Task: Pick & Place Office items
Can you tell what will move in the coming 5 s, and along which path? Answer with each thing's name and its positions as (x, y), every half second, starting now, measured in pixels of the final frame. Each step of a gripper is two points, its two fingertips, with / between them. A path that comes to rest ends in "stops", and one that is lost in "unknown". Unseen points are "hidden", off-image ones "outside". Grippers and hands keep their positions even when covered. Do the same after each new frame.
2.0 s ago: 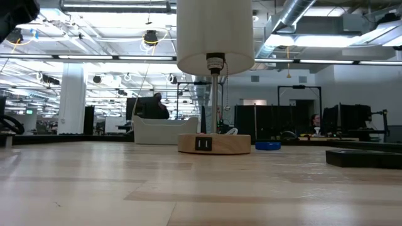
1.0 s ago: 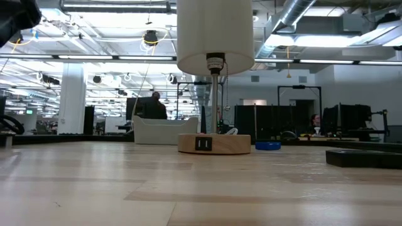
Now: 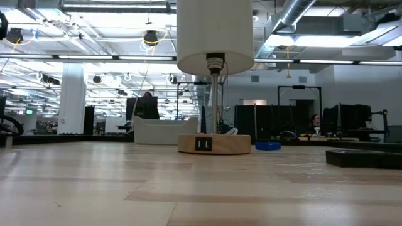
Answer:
robot's right gripper: outside outside outside outside (318, 4)/(319, 15) (307, 66)/(319, 72) (285, 81)/(294, 89) (261, 115)/(265, 119) (262, 117)/(271, 124) (268, 122)/(283, 131) (257, 131)/(272, 139)

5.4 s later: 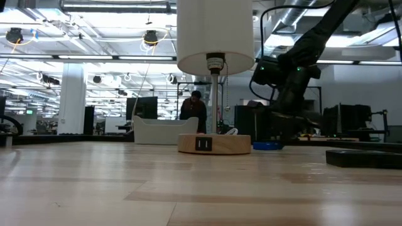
small blue round case: (266, 146) (269, 146) (269, 146) (272, 146) (278, 140) (295, 105) (312, 77) hidden hidden hidden hidden
robot's right gripper: (259, 138)/(276, 145) (261, 139)/(278, 145) (263, 143)/(280, 149) (267, 145)/(278, 148) (274, 139)/(287, 142) (287, 97)/(300, 101) (289, 37)/(299, 45) outside outside outside outside

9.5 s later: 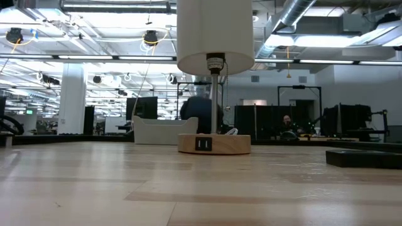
black calculator: (367, 159) (367, 159) (367, 159) (367, 159) (367, 159) (366, 159) (363, 160) (359, 161) (354, 162) (348, 162) (354, 163)
robot's right gripper: outside outside outside outside outside/(346, 7) (376, 90)/(352, 94) outside/(370, 156) outside/(376, 165) (345, 154)/(356, 162) (332, 179)/(349, 179) (360, 187)/(367, 183)

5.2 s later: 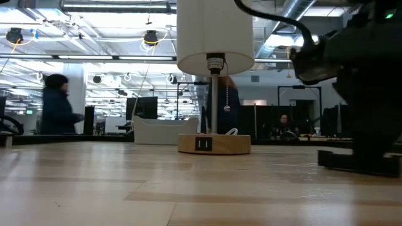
black calculator: (359, 163) (220, 160) (206, 166) (201, 168) (201, 168) (201, 168) (201, 168) (201, 168) (171, 141) (96, 72) hidden
robot's right gripper: (369, 183)/(375, 180) outside outside outside/(266, 14) outside/(267, 103) outside/(226, 67) outside/(222, 144) outside/(240, 210) outside (145, 213)/(146, 213) (21, 28)/(24, 31)

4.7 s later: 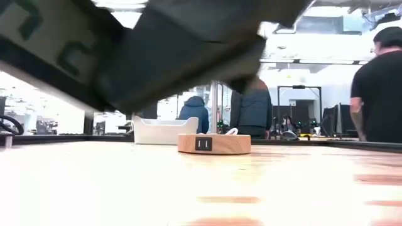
black calculator: (66, 44) hidden (110, 3) (110, 5) (108, 6) (86, 6) hidden hidden hidden hidden hidden
robot's right gripper: (77, 126)/(82, 129) outside (79, 9)/(80, 9) (84, 16)/(84, 16) (81, 14)/(82, 14) (71, 5)/(71, 5) (111, 4)/(123, 18) outside outside outside outside

